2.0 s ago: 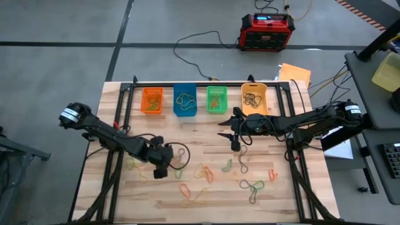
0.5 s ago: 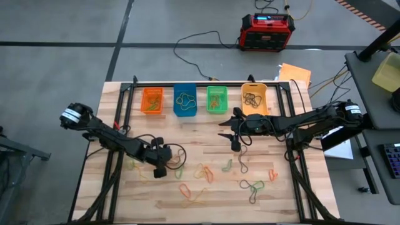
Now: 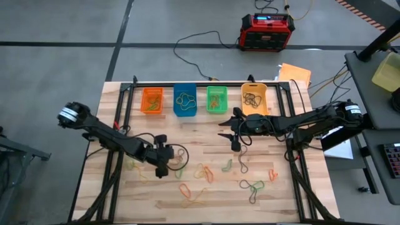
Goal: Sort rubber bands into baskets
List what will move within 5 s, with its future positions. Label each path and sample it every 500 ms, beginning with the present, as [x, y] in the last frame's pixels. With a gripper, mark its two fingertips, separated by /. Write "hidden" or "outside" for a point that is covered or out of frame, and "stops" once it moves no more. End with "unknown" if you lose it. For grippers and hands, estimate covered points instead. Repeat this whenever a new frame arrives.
black rubber band: [178, 157] [181, 148] [187, 138] [197, 136] [199, 138] [199, 138] [198, 139] [209, 131] [239, 109] [252, 101] [254, 101]
robot's left gripper: [172, 156]/[172, 156] [179, 139]/[179, 139] [185, 128]/[185, 128] [192, 128]/[192, 128] [195, 130]/[195, 130] [195, 129]/[195, 129] [195, 128]/[195, 130] [188, 118]/[191, 127] [187, 118]/[190, 126] [188, 115]/[190, 123] [185, 122]/[186, 129]
robot's right gripper: [218, 133]/[219, 126] [217, 134]/[217, 126] [206, 133]/[207, 125] [198, 138]/[198, 130] [192, 139]/[192, 130] [190, 140]/[190, 129] [190, 134]/[190, 134] [203, 121]/[203, 121] [244, 82]/[244, 82] [254, 84]/[254, 84] [253, 90]/[256, 89]

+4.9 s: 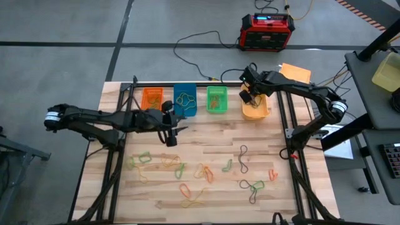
yellow rubber band: [171, 161] [171, 161] [171, 161] hidden hidden hidden hidden [174, 142] [181, 109] [185, 88] [187, 91]
robot's left gripper: [187, 119]/[188, 126] [179, 125]/[180, 132] [184, 140]/[184, 147] [173, 154]/[172, 160] [172, 159]/[171, 165] [170, 163]/[170, 164] [174, 159]/[174, 159] [174, 138]/[174, 138] [176, 109]/[176, 109] [183, 91]/[183, 91] [186, 92]/[186, 92]
robot's right gripper: [254, 89]/[256, 88] [247, 89]/[253, 85] [239, 95]/[244, 90] [234, 112]/[239, 106] [228, 112]/[232, 106] stops

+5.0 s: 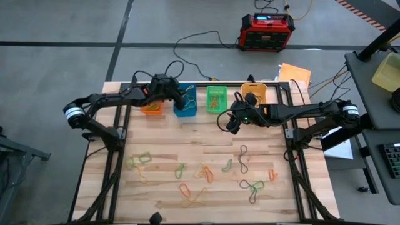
yellow rubber band: [187, 91] [187, 94] [186, 101] stops
green rubber band: [227, 166] [227, 166] [227, 166] [227, 166] [227, 166] [227, 166] [227, 166] [227, 166] [226, 166] [204, 139] [197, 133]
robot's left gripper: [186, 92]/[186, 92] [185, 93]/[185, 94] [184, 92]/[186, 94] [191, 114]/[192, 117] [187, 133]/[188, 137] [187, 136]/[187, 140] [189, 134]/[189, 138] [189, 135]/[189, 138] [191, 134]/[191, 138] [196, 136]/[196, 140] [197, 126]/[197, 135]
robot's right gripper: [228, 114]/[232, 108] [228, 114]/[232, 108] [228, 114]/[232, 108] [227, 117]/[231, 111] [223, 131]/[225, 124] [228, 160]/[227, 152] [233, 166]/[231, 159] [231, 166]/[230, 162] [227, 159]/[227, 159] [207, 136]/[207, 136] [202, 131]/[202, 131]

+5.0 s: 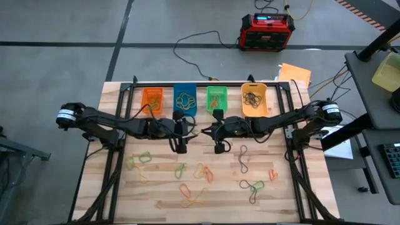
green rubber band: [197, 133] [197, 132] [196, 130] [191, 125] [175, 112] [158, 99] [154, 98] [154, 99] hidden [154, 99] [154, 99]
robot's left gripper: [197, 126]/[197, 135] [198, 128]/[199, 133] [198, 131]/[198, 131] [196, 123]/[196, 123] [185, 107]/[185, 107] [147, 95]/[147, 95] [146, 96]/[146, 96] [145, 95]/[147, 97] [159, 101]/[162, 105] [177, 133]/[177, 139] [177, 132]/[177, 137]
robot's right gripper: [202, 131]/[202, 131] [202, 131]/[202, 131] [202, 131]/[202, 131] [200, 129]/[200, 128] [201, 125]/[202, 115] [201, 124]/[203, 114] [202, 123]/[204, 114] [202, 123]/[205, 114] [211, 134]/[213, 125] [240, 149]/[245, 143] [242, 150]/[249, 144]

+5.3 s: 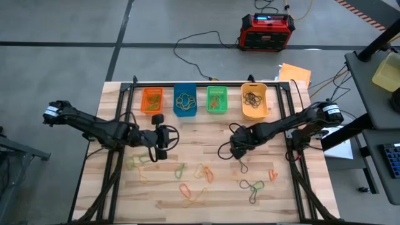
robot's left gripper: [176, 133]/[177, 138] [177, 132]/[177, 137] [177, 130]/[177, 135] [177, 130]/[178, 135] [180, 129]/[181, 134] [181, 125]/[182, 131] [181, 123]/[182, 128] [181, 123]/[182, 128] [181, 123]/[182, 128] [181, 123]/[182, 128] [180, 128]/[181, 133]
robot's right gripper: [241, 150]/[248, 145] [241, 151]/[248, 147] [242, 151]/[245, 149] [242, 148]/[242, 148] [227, 122]/[227, 122] [236, 87]/[236, 87] [254, 87]/[254, 87] [253, 91]/[253, 91] [251, 92]/[254, 91] [250, 92]/[257, 90] [238, 102]/[244, 98]

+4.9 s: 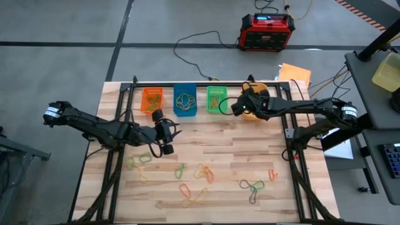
robot's left gripper: [180, 125]/[182, 130] [176, 146]/[176, 151] [174, 149]/[176, 153] [177, 155]/[180, 159] [180, 162]/[183, 167] [180, 164]/[183, 169] [181, 165]/[181, 166] [174, 137]/[174, 137] [161, 105]/[161, 105] [152, 95]/[152, 95] [152, 96]/[152, 96]
robot's right gripper: [241, 99]/[247, 96] [230, 115]/[235, 109] stops

